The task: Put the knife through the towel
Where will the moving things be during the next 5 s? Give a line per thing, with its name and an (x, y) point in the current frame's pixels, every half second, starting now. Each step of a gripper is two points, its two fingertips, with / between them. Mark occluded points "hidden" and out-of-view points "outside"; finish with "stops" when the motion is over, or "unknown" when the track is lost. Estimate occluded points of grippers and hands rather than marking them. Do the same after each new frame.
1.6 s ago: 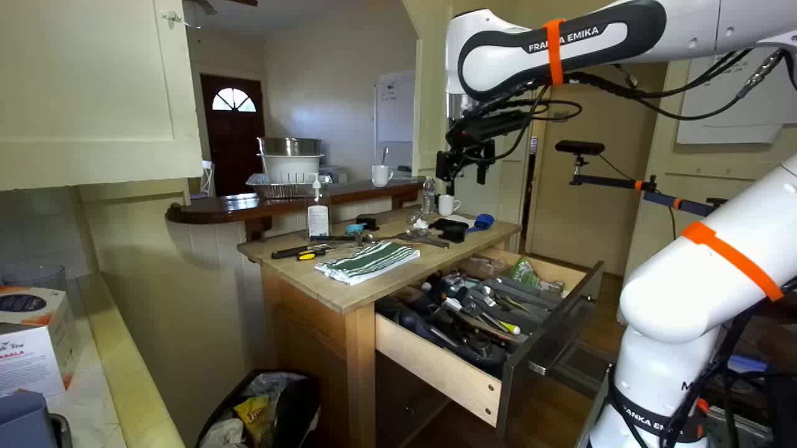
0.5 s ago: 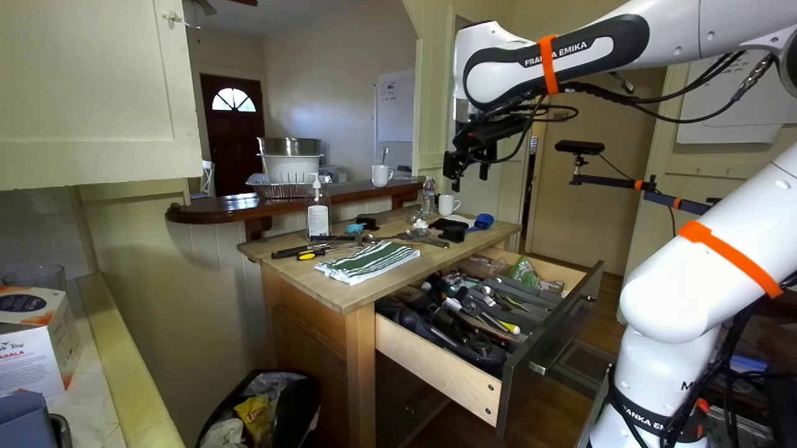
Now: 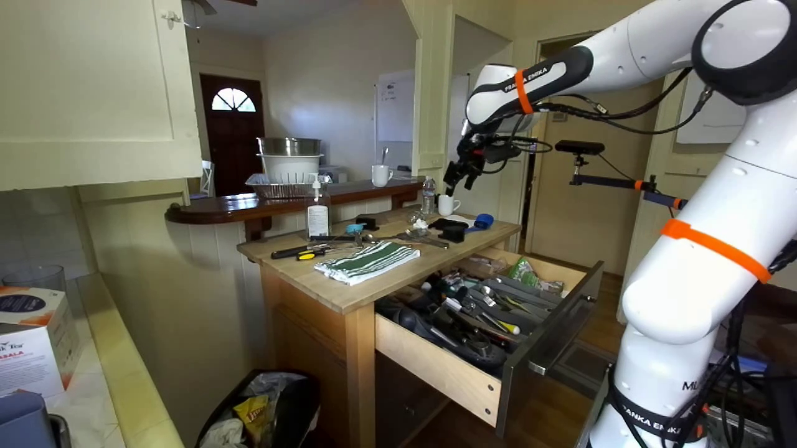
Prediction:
gripper: (466, 189)/(449, 196) (464, 194)/(446, 200) (460, 201)/(443, 207) (445, 218)/(430, 224) (442, 220)/(427, 225) (443, 225)/(428, 230) (436, 233)/(423, 238) (431, 240)/(422, 244) (428, 243)/(420, 246) (426, 246)/(423, 246) (434, 246)/(432, 246)

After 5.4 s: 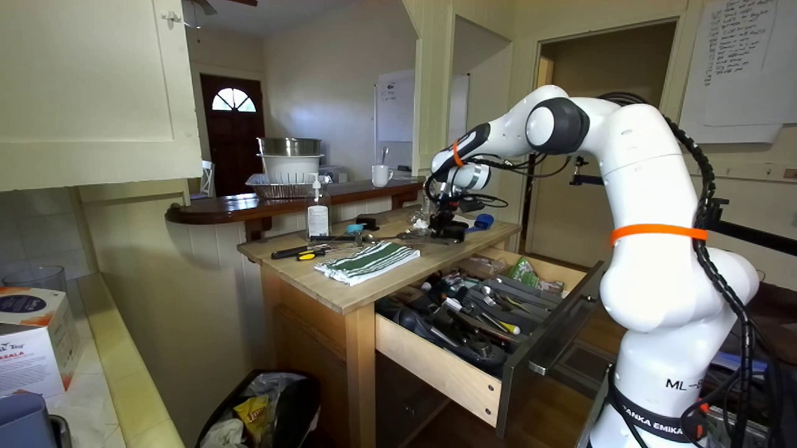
silver table knife: (431, 235) (437, 231) (451, 242) (454, 255) stops
gripper: (435, 238)/(433, 239) (440, 235)/(438, 236) (458, 242)/(457, 243) (459, 256)/(458, 257) stops

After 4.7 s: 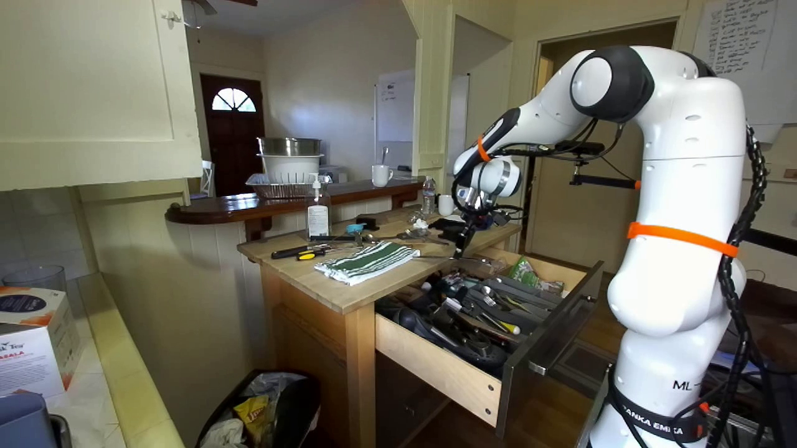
silver table knife: (455, 259) (450, 258) (443, 258) (429, 257) (423, 256) (419, 253) (418, 252) (420, 252) (419, 251) stops
gripper: (458, 258)/(457, 259) (455, 259)/(454, 260) (448, 259)/(447, 260) (431, 258)/(430, 258) (427, 260)/(426, 260) (424, 255)/(422, 256) (420, 254)/(418, 255) (425, 255)/(424, 256) (423, 250)/(422, 252) (417, 248)/(415, 249) (414, 251)/(413, 252)

